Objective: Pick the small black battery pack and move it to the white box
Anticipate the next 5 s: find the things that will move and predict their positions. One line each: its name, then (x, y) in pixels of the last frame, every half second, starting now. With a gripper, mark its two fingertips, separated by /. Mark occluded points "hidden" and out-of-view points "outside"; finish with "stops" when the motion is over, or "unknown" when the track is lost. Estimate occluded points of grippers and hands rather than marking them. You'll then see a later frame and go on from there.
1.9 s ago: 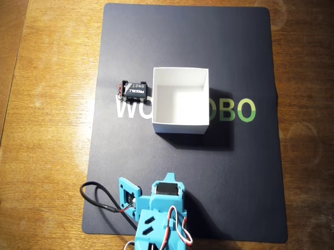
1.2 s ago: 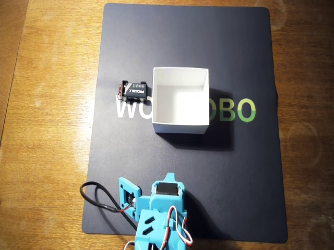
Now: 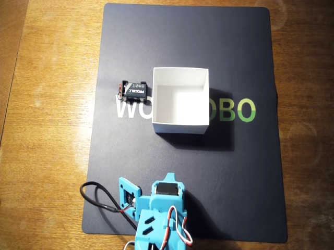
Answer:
light blue robot gripper: (171, 173)/(171, 178) (171, 173)/(171, 178) (171, 173)/(171, 178) (171, 173)/(171, 178) (170, 172)/(170, 177) (168, 167)/(168, 172) (166, 162)/(166, 167) (158, 142)/(158, 148) (145, 114)/(145, 121) (134, 94)/(134, 104) (128, 86)/(126, 102)

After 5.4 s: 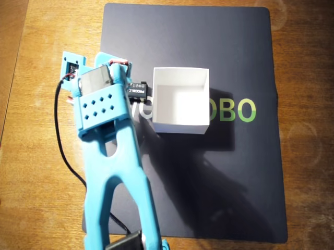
light blue robot gripper: (123, 81)/(120, 101) (128, 77)/(125, 100) (133, 73)/(130, 100) (134, 74)/(131, 102) (134, 78)/(132, 105) (135, 82)/(132, 108) (135, 84)/(133, 111) (132, 84)/(130, 110) (131, 81)/(129, 107) (131, 79)/(130, 105) (133, 80)/(131, 105)

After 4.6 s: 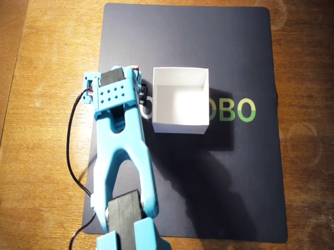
light blue robot gripper: (131, 79)/(130, 104) (133, 80)/(131, 105) (134, 82)/(131, 106) (133, 87)/(131, 107) (133, 89)/(131, 107) (133, 90)/(131, 107) (133, 90)/(131, 107) (133, 90)/(131, 107) (133, 90)/(131, 107) (133, 88)/(131, 106) (131, 81)/(130, 99)

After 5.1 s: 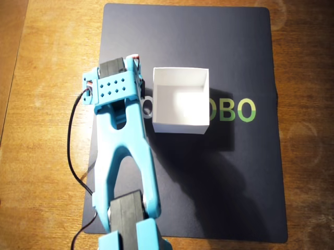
small black battery pack: (130, 89) (125, 72) (124, 43) hidden hidden hidden hidden hidden hidden hidden (182, 96)
light blue robot gripper: (131, 80)/(130, 97) (126, 62)/(125, 81) (124, 32)/(124, 54) (168, 31)/(165, 54) (181, 59)/(178, 80) (183, 75)/(179, 95) (183, 79)/(180, 99) (183, 84)/(181, 103) (183, 83)/(181, 103) (184, 74)/(181, 102) (180, 59)/(177, 97)

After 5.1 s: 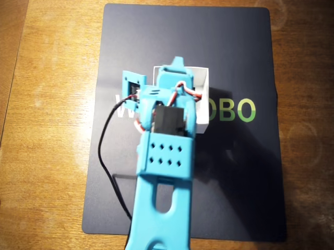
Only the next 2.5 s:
light blue robot gripper: (178, 57)/(175, 95) (139, 42)/(141, 89) (143, 97)/(144, 136) (160, 139)/(159, 167) (163, 162)/(162, 178) (166, 169)/(166, 176)

